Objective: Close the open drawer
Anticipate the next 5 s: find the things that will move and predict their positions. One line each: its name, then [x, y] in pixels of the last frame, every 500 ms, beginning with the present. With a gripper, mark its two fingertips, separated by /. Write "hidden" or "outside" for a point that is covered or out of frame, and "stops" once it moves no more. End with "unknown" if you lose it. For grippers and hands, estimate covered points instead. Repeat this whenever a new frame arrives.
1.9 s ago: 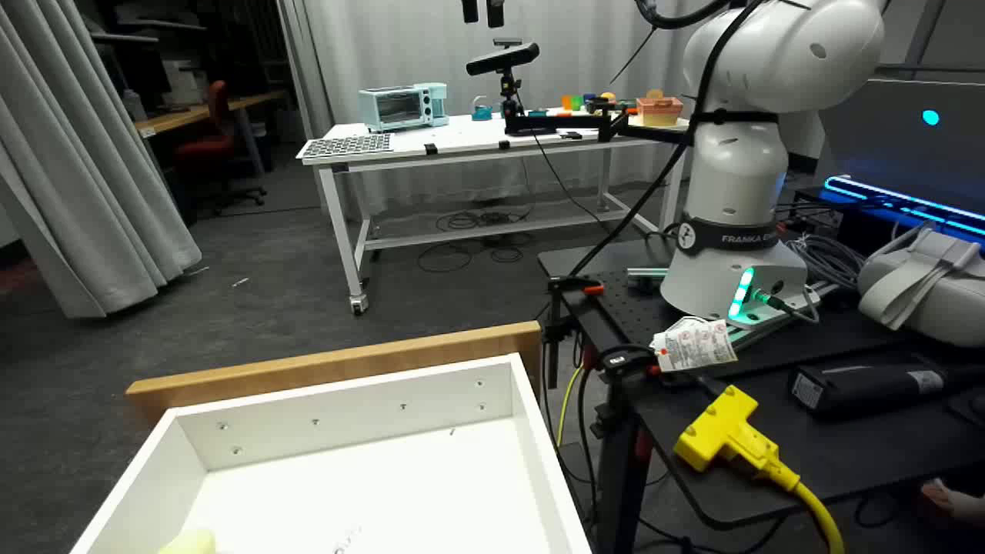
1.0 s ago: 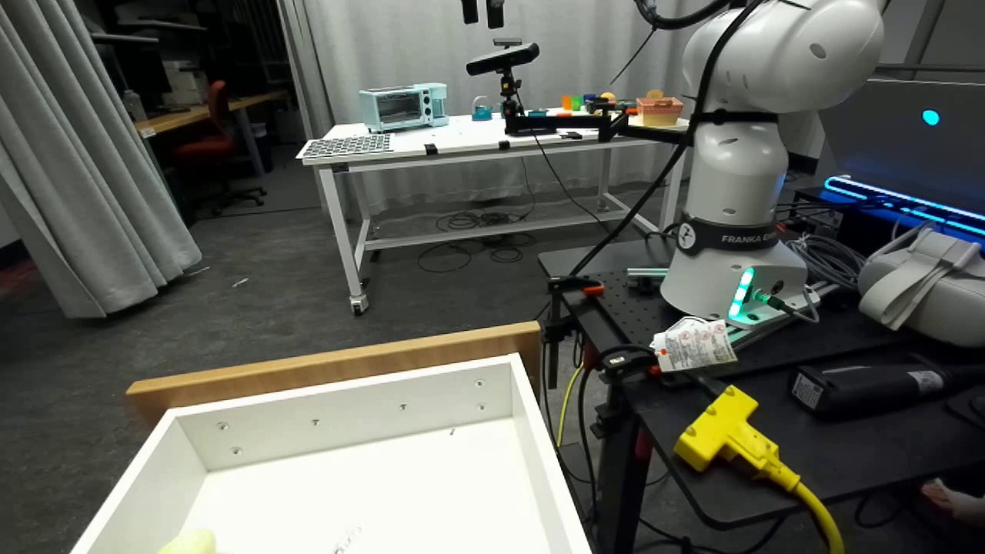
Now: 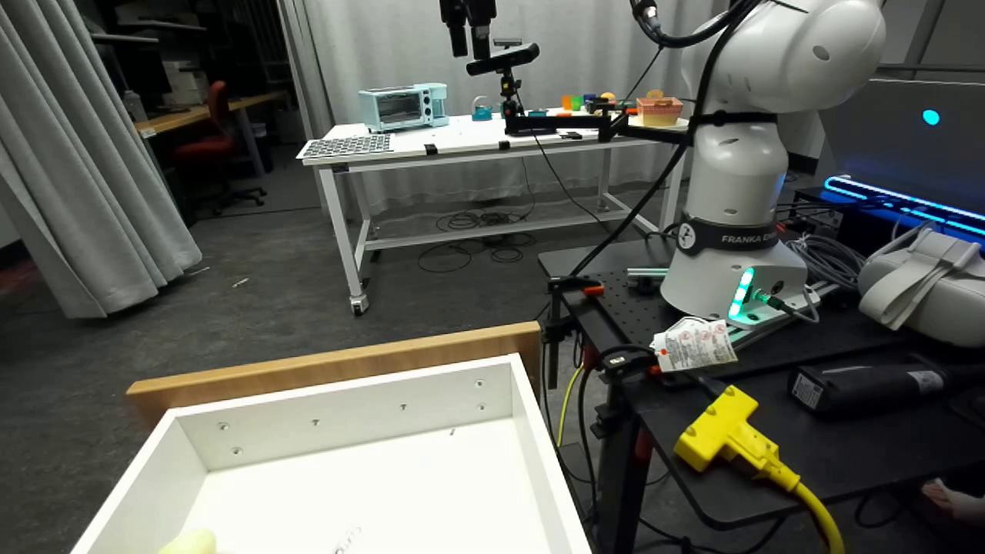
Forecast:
gripper: [460, 55]/[480, 59] [446, 65]/[466, 70] [440, 88]/[460, 95] [419, 128]/[443, 137] [417, 129]/[442, 138] [401, 166]/[429, 179] [370, 218]/[398, 237] [369, 223]/[397, 242] [362, 253]/[391, 274] [338, 279]/[359, 302] [331, 302]/[346, 327]

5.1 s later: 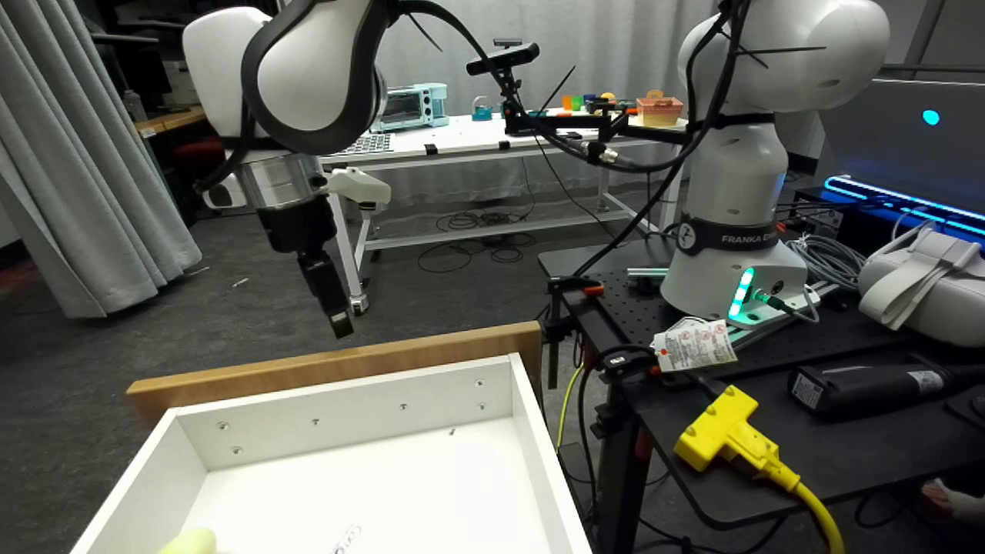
white drawer with wooden front: [348, 459] [348, 459] [348, 471] [348, 485] [348, 499] [382, 519] [419, 526] stops
gripper: [330, 308]/[345, 334] [328, 328]/[338, 354] [328, 357]/[331, 371] [323, 389]/[324, 389] [316, 429]/[316, 429] [312, 480]/[312, 481] [306, 499]/[306, 500] [303, 406]/[325, 407] [316, 299]/[355, 306] [325, 332]/[346, 338] [337, 422]/[338, 422]

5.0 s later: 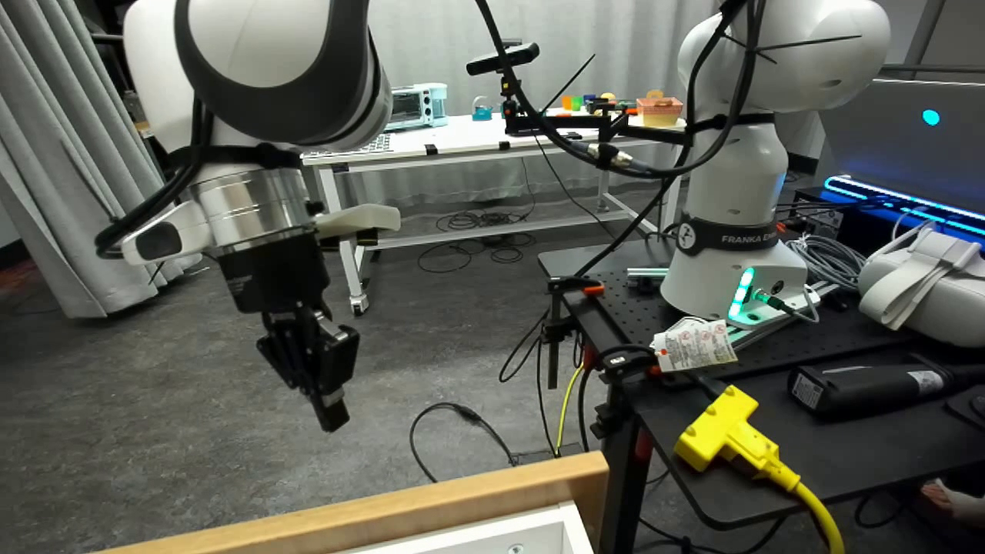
white drawer with wooden front: [419, 526] [419, 526] [489, 536] hidden hidden hidden hidden hidden hidden hidden hidden
gripper: [337, 422]/[338, 422] [348, 489]/[349, 489] outside outside outside outside [263, 389]/[265, 389] [176, 301]/[177, 301] [139, 270]/[179, 273] [131, 221]/[234, 213] [153, 207]/[276, 185]

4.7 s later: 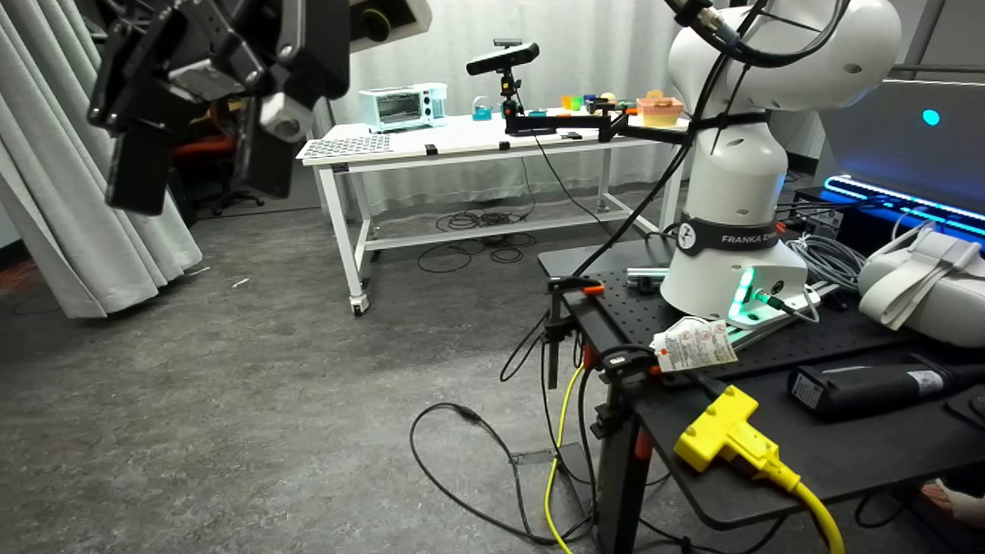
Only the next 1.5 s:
gripper: [140, 210]/[260, 194] [155, 206]/[278, 184] stops

